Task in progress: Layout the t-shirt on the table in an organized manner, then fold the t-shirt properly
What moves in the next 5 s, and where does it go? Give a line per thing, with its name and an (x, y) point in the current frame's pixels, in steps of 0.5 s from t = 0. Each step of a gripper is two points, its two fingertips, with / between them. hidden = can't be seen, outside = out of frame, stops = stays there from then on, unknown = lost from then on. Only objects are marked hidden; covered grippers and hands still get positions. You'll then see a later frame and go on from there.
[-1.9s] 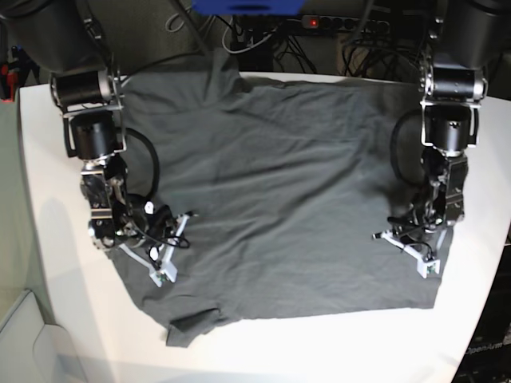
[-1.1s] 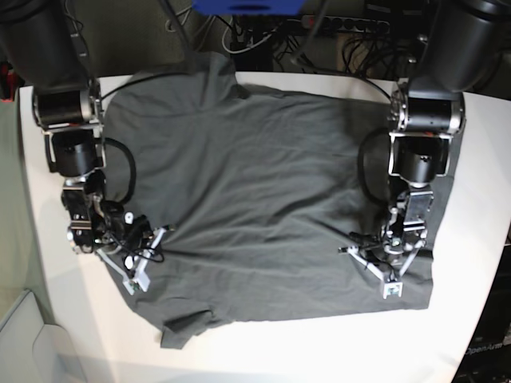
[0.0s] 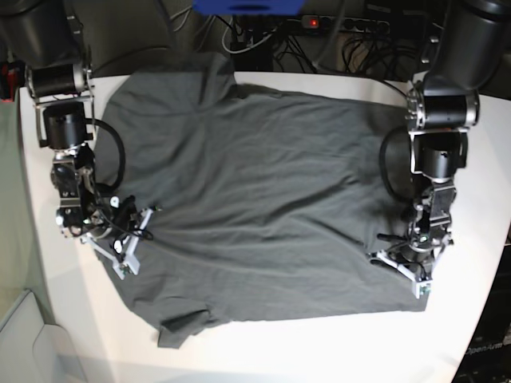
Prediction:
dark grey t-shirt: (263, 200) (258, 200) (254, 200) (250, 200) (253, 199) (259, 198) stops
robot's left gripper: (400, 270)/(400, 270) (400, 267)/(399, 267) (401, 267)/(401, 267) (399, 260)/(399, 260) (399, 180)/(399, 180) (408, 161)/(408, 161) (408, 170)/(408, 170) (409, 162)/(404, 162) (446, 118)/(415, 118) (474, 86)/(448, 87) (475, 93)/(450, 96)
robot's right gripper: (146, 228)/(145, 228) (135, 224)/(134, 225) (129, 246)/(128, 246) (138, 205)/(137, 205) (117, 159)/(116, 160) (117, 155)/(116, 156) (108, 168)/(107, 168) (91, 148)/(73, 155) (105, 114)/(86, 119) (99, 102)/(70, 114) (100, 102)/(71, 114)

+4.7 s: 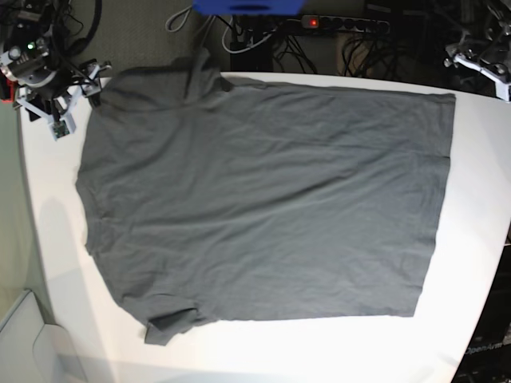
robot's left gripper: (474, 77)/(451, 82) (476, 105)/(452, 109) (459, 110)/(434, 114) (456, 106)/(432, 110) (448, 105)/(440, 106) stops
robot's right gripper: (99, 102)/(70, 114) (100, 102)/(71, 114) (99, 102)/(70, 114) (99, 103)/(70, 115) (99, 102)/(70, 114) (93, 95)/(64, 104) (99, 98)/(70, 105) (119, 97)/(90, 103) (122, 94)/(94, 99) (128, 92)/(100, 97) (132, 95)/(107, 99)

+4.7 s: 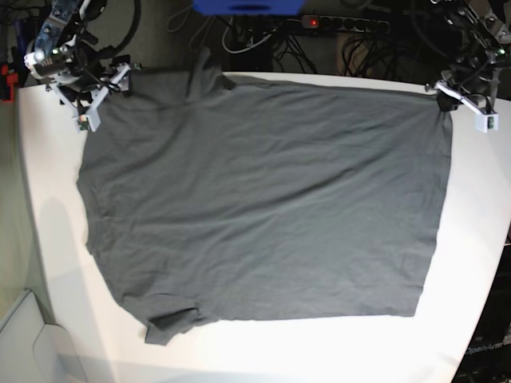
dark grey t-shirt: (259, 198) (261, 197) (262, 198) (261, 207) (261, 216) (260, 226) (260, 236) (260, 241) stops
robot's left gripper: (444, 106)/(443, 107) (445, 106)/(443, 107) (456, 119)/(454, 119) (455, 118)/(453, 118) (451, 151)/(449, 151) (454, 186)/(452, 186) (457, 208)/(455, 208) (447, 214)/(445, 214) (449, 214)/(447, 215) (450, 223)/(448, 223) (451, 228)/(450, 228)
robot's right gripper: (131, 91)/(102, 96) (125, 97)/(114, 99) (118, 109)/(117, 109) (104, 134)/(103, 134) (107, 162)/(105, 163) (108, 191)/(106, 192) (108, 218)/(106, 219) (121, 240)/(119, 241) (119, 235)/(117, 236) (129, 231)/(128, 231) (125, 247)/(124, 248)

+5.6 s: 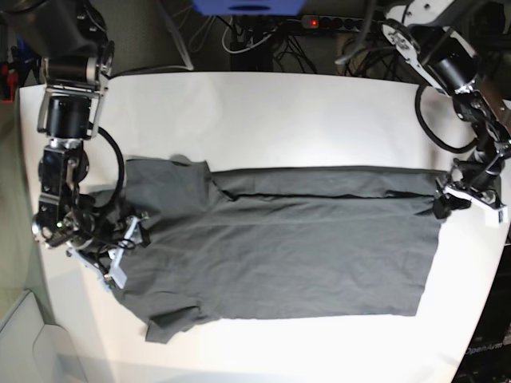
dark grey t-shirt: (260, 243) (260, 243) (260, 243) (260, 243) (260, 243) (260, 243) (260, 243) (260, 243) (253, 237) (247, 231) (247, 231)
robot's left gripper: (455, 209)/(437, 215) (469, 207)/(433, 217) (463, 181)/(429, 191) (445, 189)/(412, 199) (437, 190)/(416, 195) (427, 188)/(423, 189) (427, 186)/(423, 187) (429, 181)/(425, 182) (437, 160)/(433, 161) (447, 163)/(440, 164) (442, 190)/(413, 196)
robot's right gripper: (148, 239)/(126, 248) (137, 234)/(111, 246) (118, 201)/(92, 210) (115, 196)/(90, 205) (97, 199)/(72, 205) (107, 197)/(82, 202) (101, 201)/(80, 205) (93, 189)/(91, 189) (82, 166)/(79, 166) (81, 160)/(79, 160) (83, 161)/(81, 161)

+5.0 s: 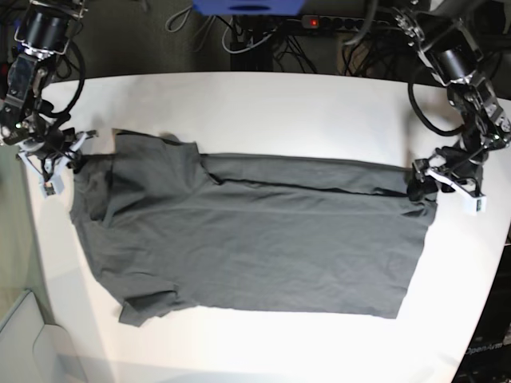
dark grey t-shirt: (247, 231) (247, 231) (247, 231) (254, 219) (258, 198) (258, 184) (255, 180) (253, 179) stops
robot's left gripper: (442, 190)/(413, 196) (436, 190)/(408, 196) (422, 186)/(420, 186) (433, 163)/(432, 163) (450, 147)/(449, 147) (447, 125)/(446, 125) (444, 131)/(443, 131) (451, 125)/(440, 125) (466, 117)/(440, 121) stops
robot's right gripper: (83, 161)/(81, 161) (83, 161)/(81, 162) (82, 163)/(80, 163) (79, 162)/(77, 163) (80, 142)/(77, 143) (81, 126)/(79, 127) (74, 122)/(72, 123) (81, 115)/(66, 120) (62, 112)/(36, 118) (107, 96)/(79, 104) (137, 86)/(109, 94)

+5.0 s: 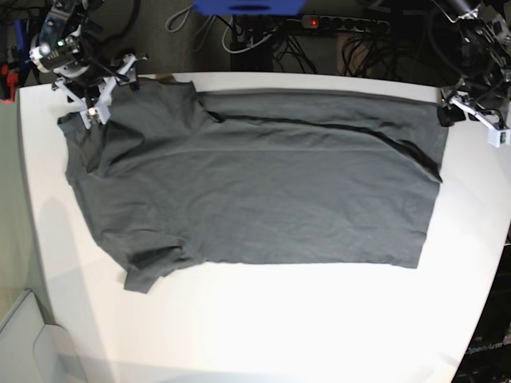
robot's left gripper: (468, 117)/(442, 120) (468, 117)/(442, 121) (468, 117)/(442, 121) (480, 105)/(455, 111) (482, 102)/(457, 110) (482, 103)/(457, 110) (509, 139)/(482, 145) (487, 249)/(457, 253) (450, 267)/(422, 270) (442, 264)/(414, 268) (450, 264)/(423, 271)
robot's right gripper: (137, 86)/(109, 94) (132, 89)/(120, 92) (129, 113)/(127, 114) (139, 189)/(137, 189) (157, 218)/(156, 218) (193, 221)/(181, 228) (161, 279)/(139, 289) (138, 265)/(119, 270) (126, 256)/(108, 257) (109, 256)/(91, 255) (118, 239)/(104, 238)

